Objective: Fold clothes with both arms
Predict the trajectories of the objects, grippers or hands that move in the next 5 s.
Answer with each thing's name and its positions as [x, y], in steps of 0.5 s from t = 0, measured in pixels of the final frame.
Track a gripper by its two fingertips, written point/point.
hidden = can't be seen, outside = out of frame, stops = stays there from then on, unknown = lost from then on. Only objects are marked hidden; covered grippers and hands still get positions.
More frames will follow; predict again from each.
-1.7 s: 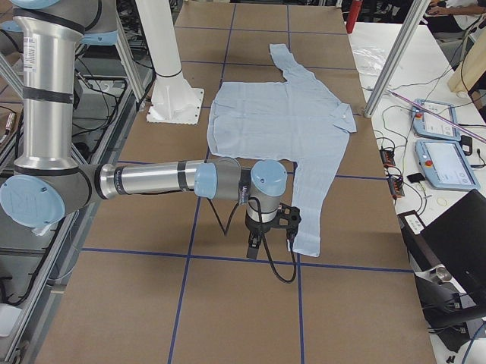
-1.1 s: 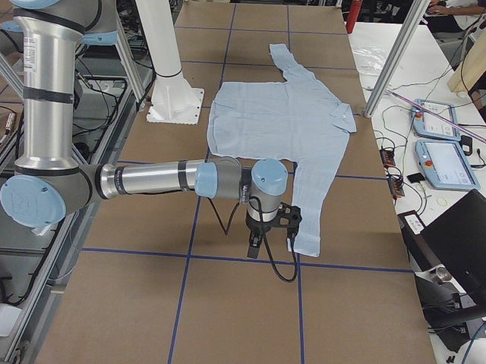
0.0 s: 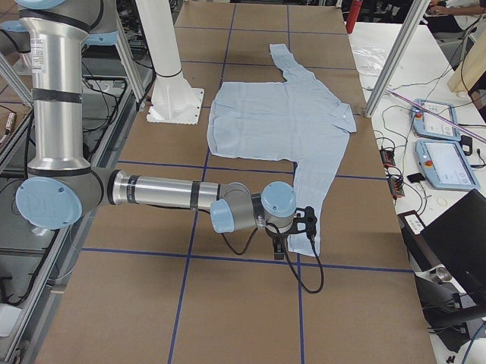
robot's right gripper: [277, 226]/[278, 252] [286, 232]/[290, 257] [291, 233]/[296, 256] [293, 232]/[298, 254] [291, 237]/[296, 257] [292, 239]/[296, 255] [291, 239]/[294, 256] [290, 241]/[293, 256] [290, 243]/[292, 254] [291, 246]/[292, 251] [298, 241]/[298, 241]

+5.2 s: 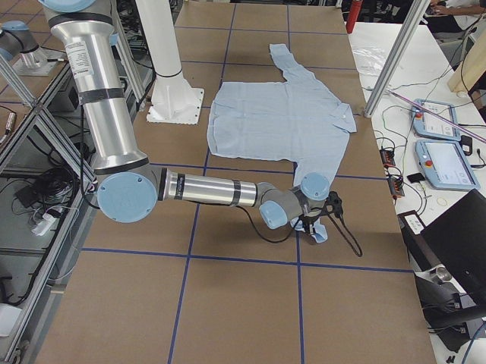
light blue long-sleeved shirt: [286, 129] [286, 126] [284, 123] [283, 120] stops
robot's left gripper: outside/[288, 2] outside/[288, 2] outside/[287, 3] outside/[287, 5] outside/[286, 5] outside/[287, 6] outside/[289, 6] [291, 9]/[289, 15] [284, 30]/[284, 34] [278, 41]/[281, 45] [276, 43]/[279, 48]
robot's right gripper: [303, 229]/[303, 229] [316, 185]/[316, 185] [319, 122]/[319, 122] [313, 90]/[313, 90] [310, 83]/[310, 83] [303, 88]/[304, 90] [298, 79]/[301, 89] [296, 79]/[299, 91] [298, 98]/[300, 111] [296, 118]/[299, 132] [296, 119]/[299, 133]

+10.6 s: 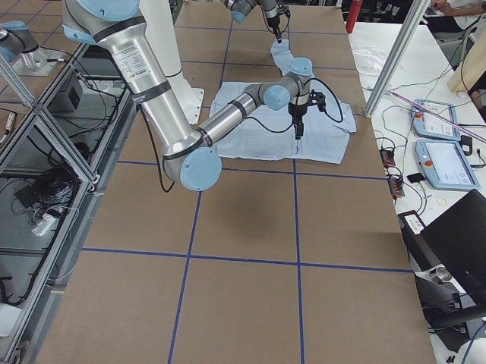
robot's left gripper: [281, 43]/[281, 43] [296, 45]/[296, 45] [308, 43]/[308, 43] [313, 41]/[313, 41] [313, 39]/[313, 39] [312, 55]/[312, 55] [308, 87]/[308, 87] [289, 113]/[292, 114] [285, 109]/[290, 113] [282, 88]/[285, 92] [274, 70]/[275, 75]
robot's right gripper: [293, 125]/[296, 140] [284, 136]/[286, 151] [278, 146]/[281, 162] [278, 147]/[281, 163] [278, 148]/[280, 164] [278, 149]/[280, 165] [278, 150]/[280, 166] [278, 147]/[280, 163] [279, 143]/[281, 159] [268, 132]/[267, 148] [240, 134]/[236, 149]

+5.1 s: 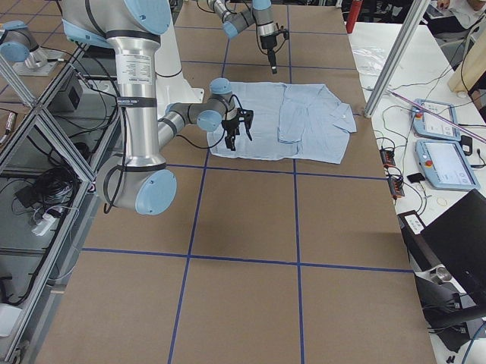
robot's left gripper: [274, 69]/[274, 74] [273, 69]/[274, 73] [273, 69]/[274, 73] [273, 69]/[273, 73] [273, 69]/[274, 74] [273, 69]/[274, 74] [274, 69]/[275, 74] [274, 69]/[275, 74] [261, 69]/[262, 75] [234, 73]/[236, 81] [228, 80]/[230, 88]
robot's right gripper: [236, 136]/[232, 151] [226, 141]/[222, 155] [221, 143]/[217, 156] [219, 146]/[215, 158] [218, 150]/[216, 158] [219, 152]/[216, 158] [218, 155]/[217, 157] [219, 155]/[219, 155] [225, 149]/[225, 150] [227, 142]/[227, 143] [230, 142]/[230, 142]

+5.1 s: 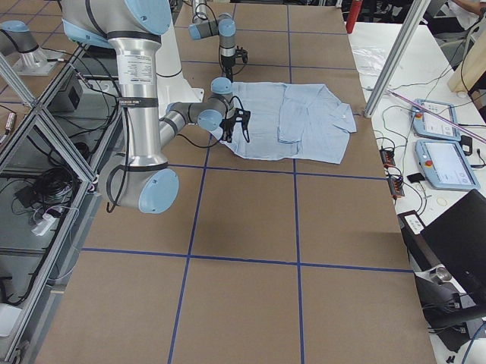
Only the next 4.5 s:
robot's left gripper: [229, 81]/[230, 88] [229, 82]/[231, 88] [229, 83]/[230, 88] [229, 83]/[230, 87] [229, 84]/[230, 87] [231, 85]/[231, 85] [237, 82]/[237, 82] [240, 79]/[240, 79] [236, 74]/[236, 74] [233, 69]/[233, 69]
robot's right gripper: [230, 142]/[230, 142] [232, 142]/[232, 142] [232, 142]/[232, 142] [232, 143]/[232, 143] [233, 141]/[233, 142] [236, 140]/[236, 140] [239, 138]/[239, 139] [243, 134]/[243, 135] [244, 131]/[244, 131] [246, 125]/[246, 125]

